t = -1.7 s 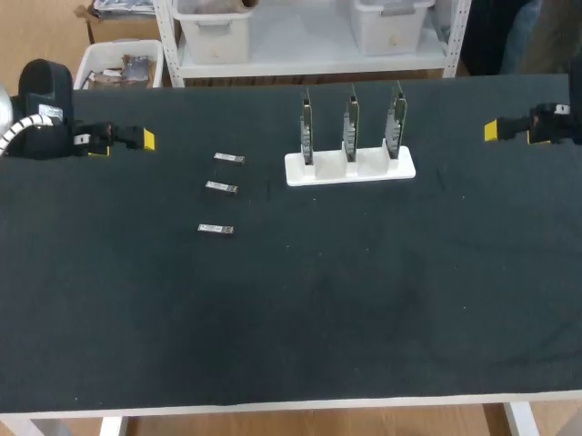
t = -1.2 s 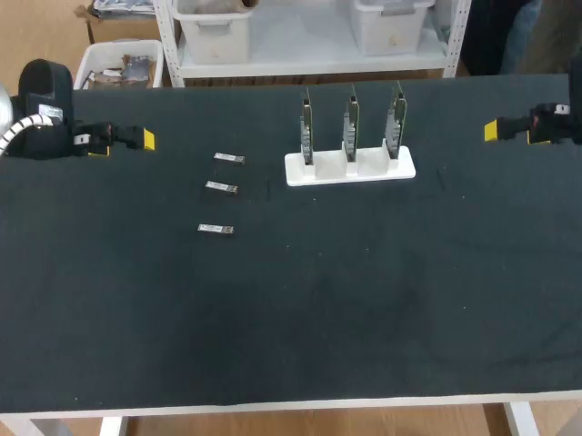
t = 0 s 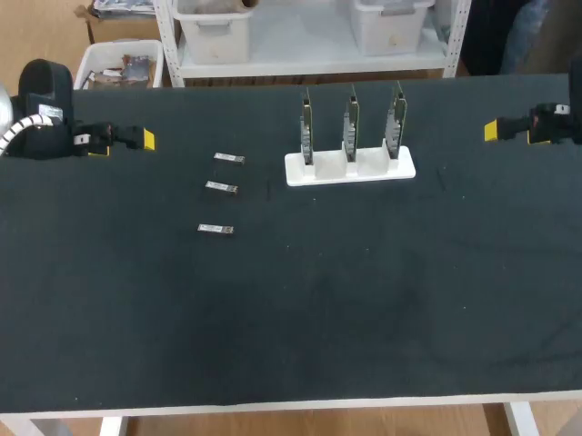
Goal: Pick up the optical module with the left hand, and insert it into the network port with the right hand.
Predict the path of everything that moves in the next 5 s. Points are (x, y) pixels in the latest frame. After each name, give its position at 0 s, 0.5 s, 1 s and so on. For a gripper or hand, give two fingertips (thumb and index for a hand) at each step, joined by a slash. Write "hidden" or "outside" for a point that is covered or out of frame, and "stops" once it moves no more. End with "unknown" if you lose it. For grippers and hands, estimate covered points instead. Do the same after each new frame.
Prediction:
robot's left gripper: (107, 150)/(149, 144) (117, 145)/(159, 150) (148, 147)/(180, 161) (148, 145)/(180, 157) (172, 147)/(196, 175) (178, 154)/(196, 182) (177, 155)/(195, 183) (175, 180)/(191, 212) (176, 196)/(191, 230) (188, 201)/(201, 230) (186, 200)/(198, 228)

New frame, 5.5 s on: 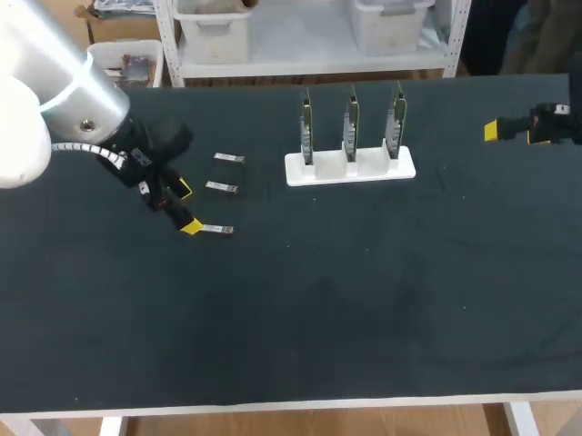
robot's left gripper: (186, 196)/(196, 228) (196, 201)/(202, 236) (202, 201)/(206, 234) (202, 199)/(205, 235) (210, 198)/(210, 237) (208, 203)/(207, 242) (206, 206)/(204, 245) (202, 206)/(198, 244) stops

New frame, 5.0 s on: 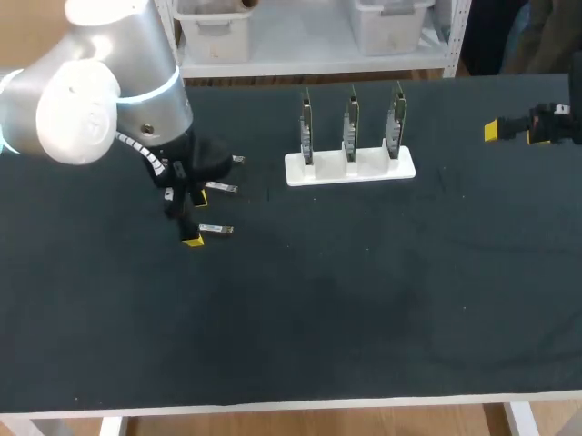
silver optical module: (216, 229) (216, 229) (216, 229) (216, 229) (216, 229) (216, 229) (216, 228) (221, 226) (221, 216) (223, 199) (227, 182)
robot's left gripper: (201, 206)/(197, 242) (201, 211)/(197, 248) (198, 210)/(194, 247) (200, 208)/(197, 245) (198, 209)/(196, 246) (198, 210)/(195, 247) (198, 222)/(196, 239) (198, 229)/(197, 234) (201, 222)/(200, 226) (207, 206)/(207, 211) (215, 189)/(214, 194)

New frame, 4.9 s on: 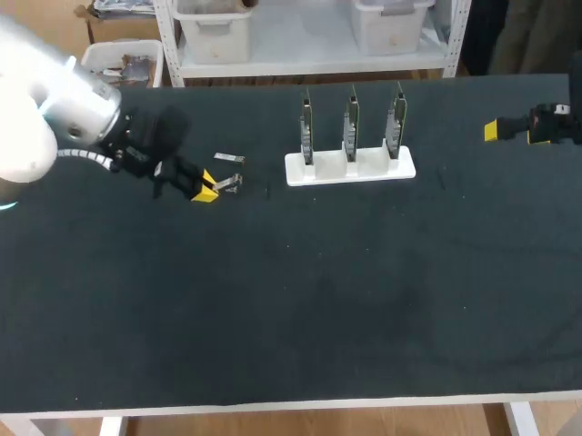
silver optical module: (227, 183) (227, 177) (227, 172) (232, 159) (240, 142) (241, 137) (236, 129) (230, 115) (245, 89) (251, 86) (254, 89)
human hand: outside outside (536, 0)/(535, 5) (527, 6)/(522, 12) (521, 16)/(513, 23) (520, 21)/(512, 27) (518, 22)/(511, 28) (517, 23)/(510, 29) (516, 24)/(509, 30) stops
robot's left gripper: (215, 191)/(214, 196) (215, 189)/(214, 194) (215, 187)/(214, 192) (225, 169)/(224, 175) (237, 150)/(236, 156) (237, 147)/(236, 153) (237, 146)/(236, 152) (225, 133)/(224, 139) (245, 96)/(245, 102) (249, 100)/(248, 106) (249, 100)/(248, 106)

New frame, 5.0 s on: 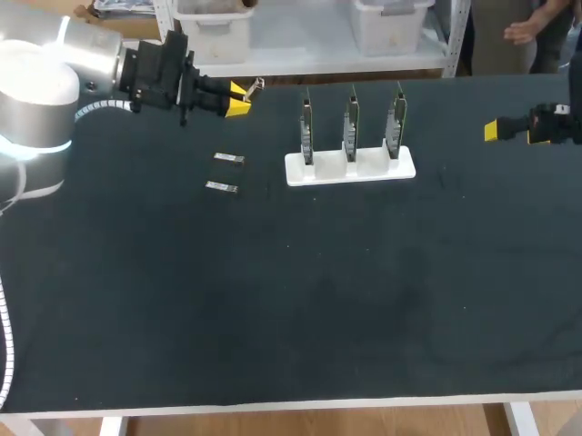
silver optical module: (254, 89) (254, 89) (254, 90) (261, 90) (273, 86) (281, 78) (290, 70) (293, 66) (294, 64) (296, 60) (304, 62)
human hand: (512, 25)/(505, 31) (518, 15)/(514, 26) (521, 10)/(519, 23) outside outside outside outside outside outside outside outside
robot's left gripper: (249, 100)/(248, 106) (249, 100)/(248, 106) (249, 100)/(248, 106) (263, 107)/(263, 113) (262, 100)/(262, 105) (271, 84)/(271, 90) (283, 79)/(283, 85) (292, 80)/(292, 86) (291, 78)/(291, 83) (294, 74)/(294, 79) (305, 74)/(304, 79)

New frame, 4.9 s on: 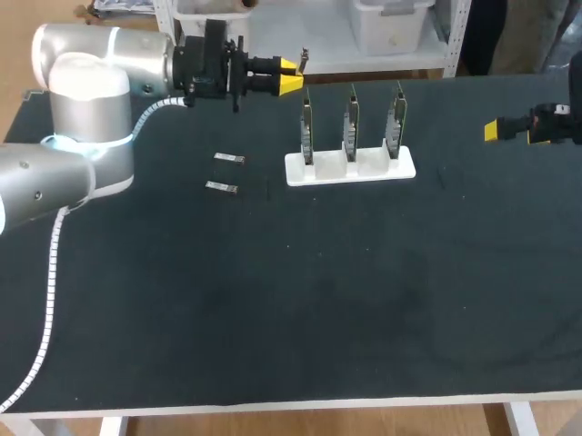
robot's right gripper: (489, 135)/(529, 138) (489, 135)/(529, 138) (489, 135)/(529, 138) (489, 135)/(529, 138) (489, 135)/(529, 138) (489, 135)/(529, 138) (479, 125)/(518, 122) (477, 115)/(513, 107) (474, 114)/(509, 107) stops

